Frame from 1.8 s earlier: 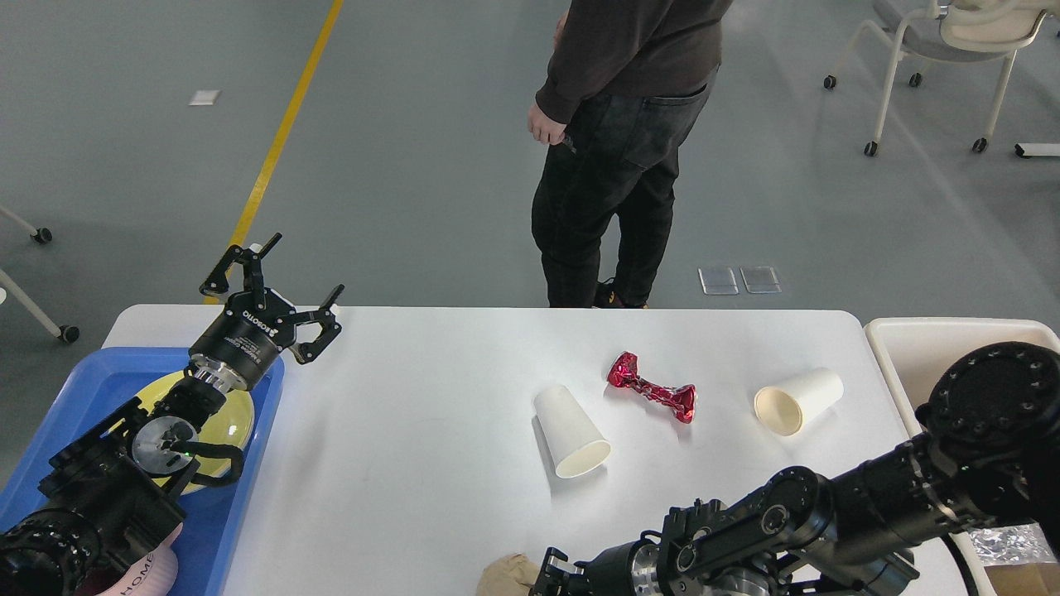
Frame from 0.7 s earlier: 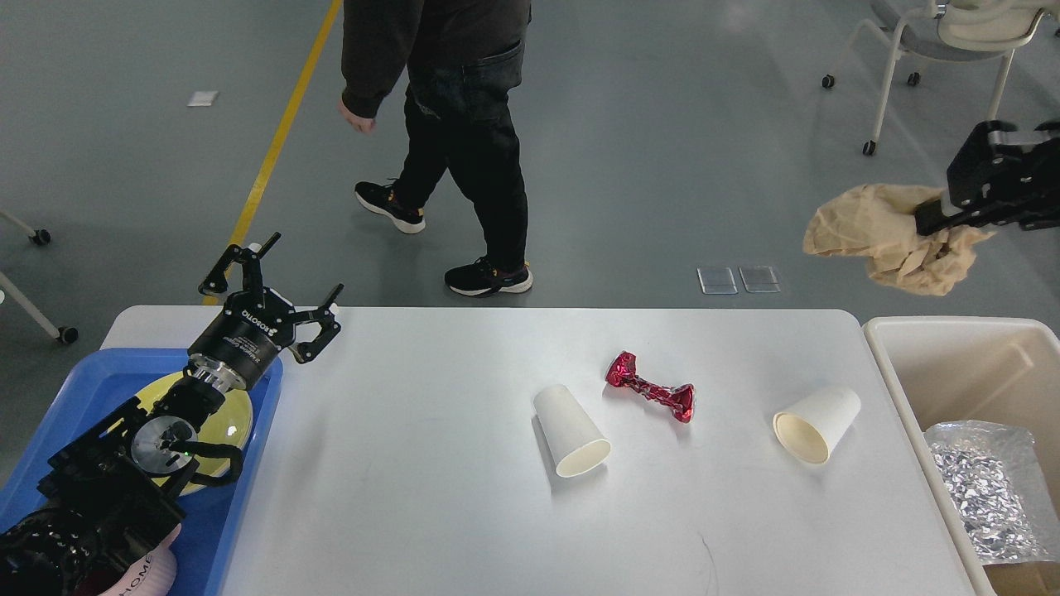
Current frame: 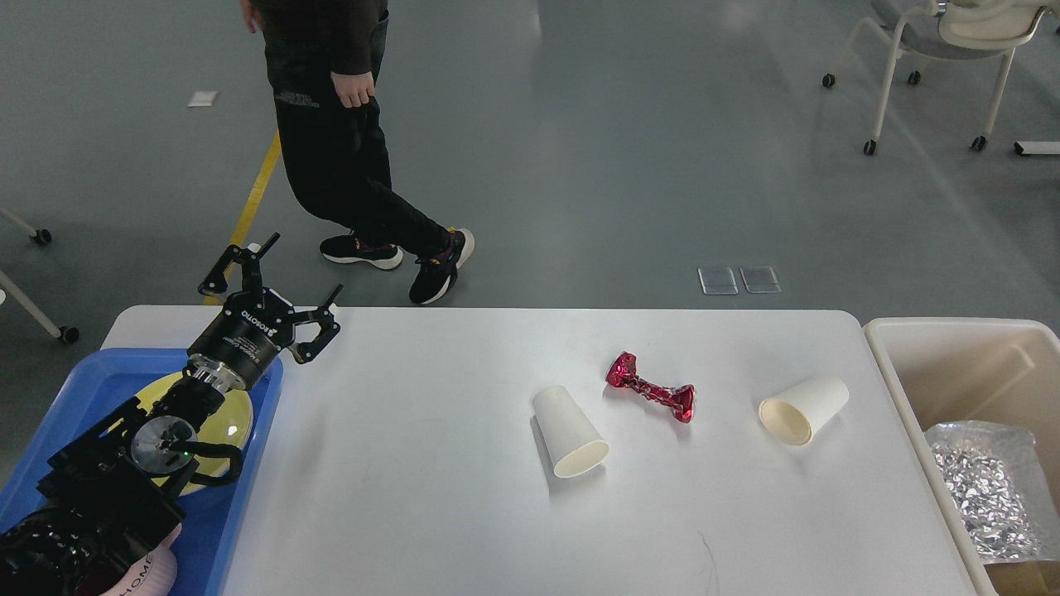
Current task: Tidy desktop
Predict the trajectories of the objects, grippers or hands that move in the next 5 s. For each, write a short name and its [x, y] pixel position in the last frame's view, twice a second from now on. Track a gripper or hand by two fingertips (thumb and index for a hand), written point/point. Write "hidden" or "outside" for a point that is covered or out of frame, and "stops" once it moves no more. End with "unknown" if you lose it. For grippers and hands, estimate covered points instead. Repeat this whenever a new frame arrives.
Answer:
white paper cup: [803, 409] [814, 421] [815, 421] [807, 415] [814, 423] [821, 427] [813, 420] [808, 418] [856, 388] [976, 269] [1053, 146]
hand on the right: [338, 96]/[346, 106] [221, 118]/[234, 128] [85, 143]/[99, 153] [96, 108]/[109, 116] [201, 51]/[211, 59] [204, 76]/[212, 84] [199, 94]/[209, 103] [170, 97]/[180, 107] [158, 101]/[168, 111] stops
robot's right gripper: outside [1012, 445]/outside [972, 411]/[1041, 447] [981, 263]/outside [951, 111]/[1052, 127] [864, 342]/[935, 375] [809, 384]/[861, 427] [790, 403]/[813, 425] [810, 409]/[810, 409] [971, 265]/[971, 265] outside

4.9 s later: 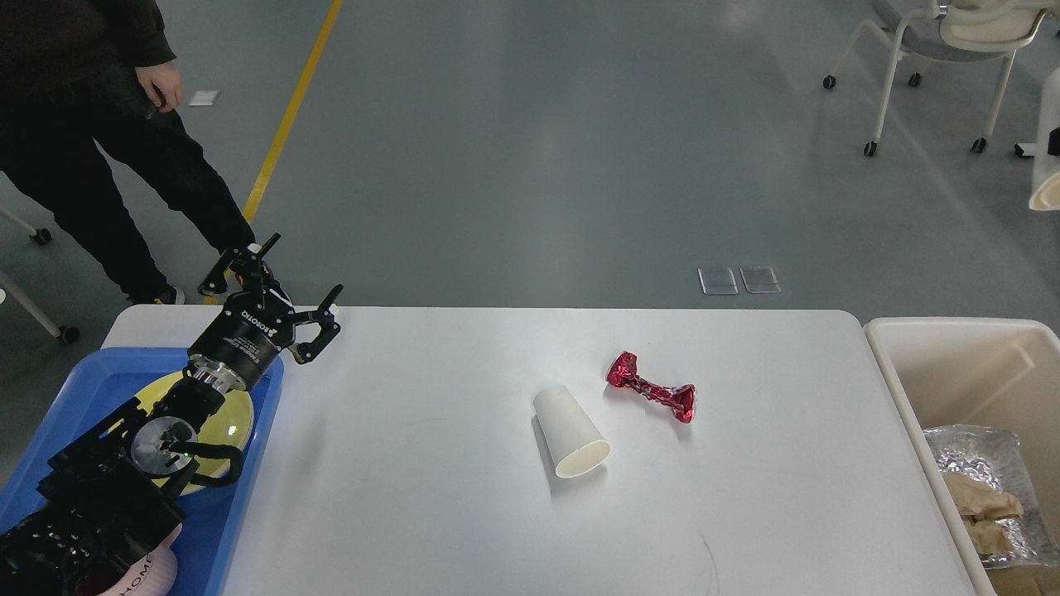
crumpled brown paper: [982, 513] [982, 513] [983, 517] [972, 504] [945, 462] [945, 461] [951, 464] hidden [944, 459] stops
white paper cup: [1053, 146] hidden [1028, 453] [999, 469] hidden hidden hidden hidden hidden hidden hidden
crushed red can: [651, 387] [651, 387] [651, 387] [651, 387] [650, 387] [650, 388] [655, 389] [652, 389] [651, 392] [677, 370] [804, 262]
aluminium foil tray: [989, 497] [989, 497] [987, 499] [976, 489] [956, 463] [958, 464] [967, 469] hidden [959, 464] stops
hand on the left: outside outside outside outside outside outside outside outside [45, 179]/[46, 191] [152, 153]/[155, 166] [209, 177]/[210, 189]
hand on the right: [157, 103]/[167, 113] [160, 100]/[170, 110] [159, 99]/[169, 109] [159, 99]/[169, 109] [157, 101]/[167, 110] [156, 102]/[166, 111] [160, 95]/[170, 105] [153, 84]/[163, 94] [180, 65]/[188, 75] [242, 43]/[250, 56] outside
robot's right gripper: outside outside [1015, 436]/outside [1029, 389]/outside [922, 161]/[1019, 173] [816, 184]/[898, 197] [634, 338]/[688, 324] [621, 377]/[673, 363] [632, 386]/[660, 378] [646, 375]/[646, 375] [774, 268]/[774, 268]

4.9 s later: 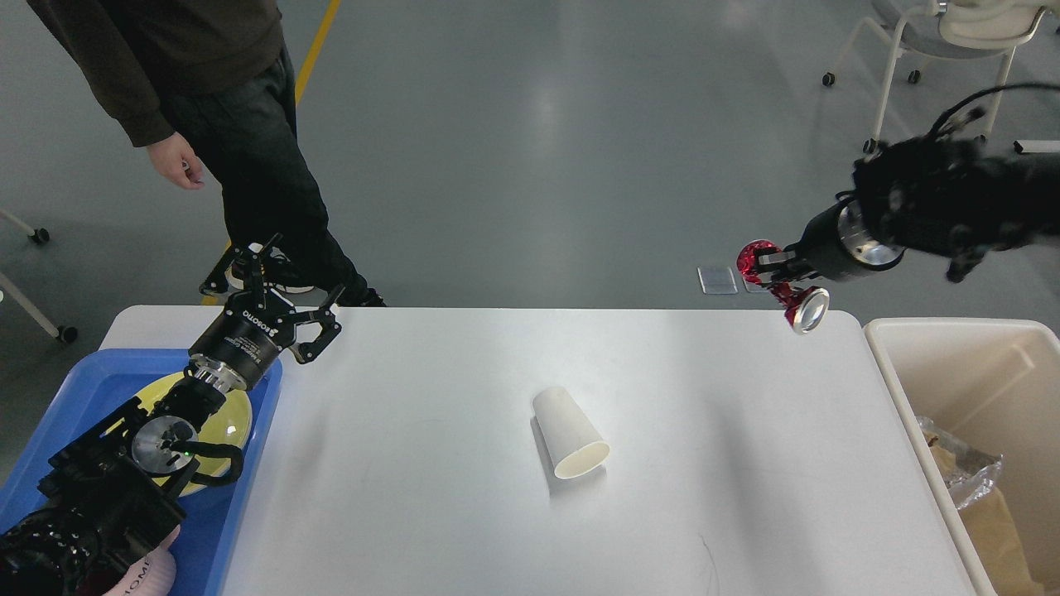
crumpled brown paper: [944, 459] [944, 459] [944, 459] [944, 459] [944, 462] [945, 469] [952, 475] [947, 473] hidden hidden [998, 323]
crushed red can: [782, 285] [929, 133] [1021, 244] [1051, 400] [1044, 474] [1027, 545] [1039, 564] [1033, 561] hidden hidden hidden
aluminium foil tray: [959, 464] [959, 464] [959, 464] [959, 464] [959, 465] [960, 469] [966, 473] [961, 470] hidden hidden [991, 307]
hand on the left: [199, 175]/[199, 187] [269, 187]/[270, 200] [352, 189]/[348, 201] [466, 173]/[461, 187] [580, 210]/[574, 225] [702, 254]/[693, 270] [674, 231]/[661, 234] [762, 191]/[752, 195] [790, 187]/[780, 192] [803, 233]/[791, 244] [951, 258]/[920, 309]
hand on the right: outside [436, 81]/[442, 93] [498, 93]/[501, 104] [601, 91]/[601, 103] outside outside [980, 280]/[994, 288] outside outside outside outside
robot's right gripper: [752, 289]/[752, 289] [887, 94]/[887, 94] outside outside [1041, 448]/outside [978, 375]/[1056, 400] [781, 243]/[873, 236] [722, 281]/[802, 273] [521, 380]/[579, 370] [540, 420]/[596, 416] [552, 427]/[575, 426]

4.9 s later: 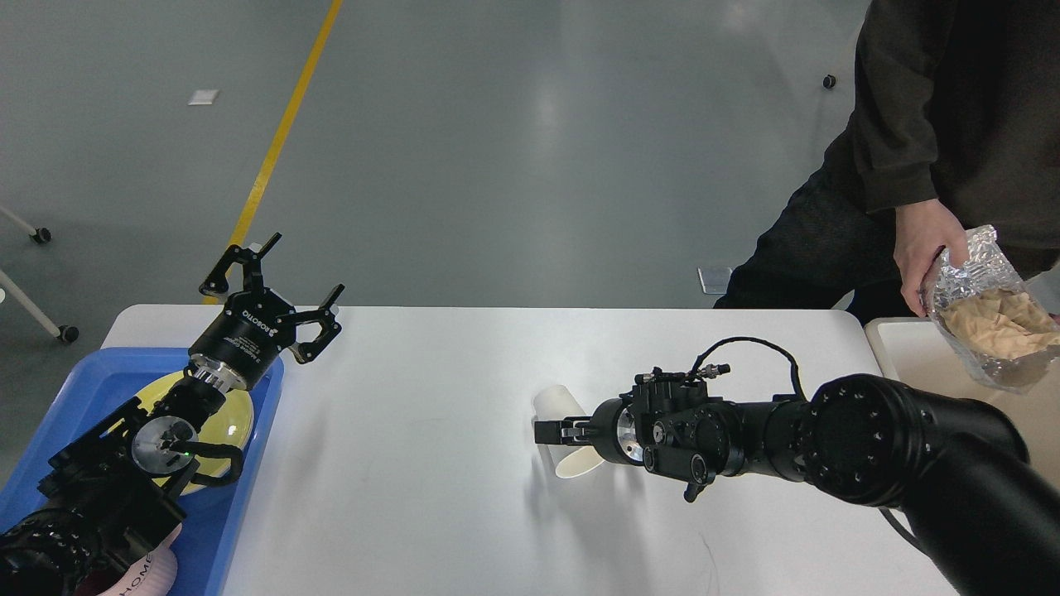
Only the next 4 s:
crumpled brown paper: [999, 324] [997, 318] [1053, 298] hidden hidden hidden hidden hidden hidden
white paper cup: [571, 430] [563, 426] [798, 252] hidden hidden [980, 503] [950, 461] [946, 467] hidden
aluminium foil tray: [994, 310] [979, 295] [1030, 257] hidden hidden [1048, 288] [1054, 267] [1045, 278] [1053, 265]
hand on the left: [959, 262]/[924, 313] [918, 242]/[901, 292] [994, 235]/[981, 287] outside outside [1048, 293]/[1014, 286] [1043, 248]/[1052, 245] [1027, 247]/[1057, 278] [1050, 258]/[1052, 293]
robot's right gripper: [546, 427]/[582, 426] [557, 424]/[557, 424] [791, 248]/[791, 248] outside outside [1011, 437]/outside [994, 282]/[1032, 335] [842, 149]/[805, 211] [873, 172]/[794, 197]

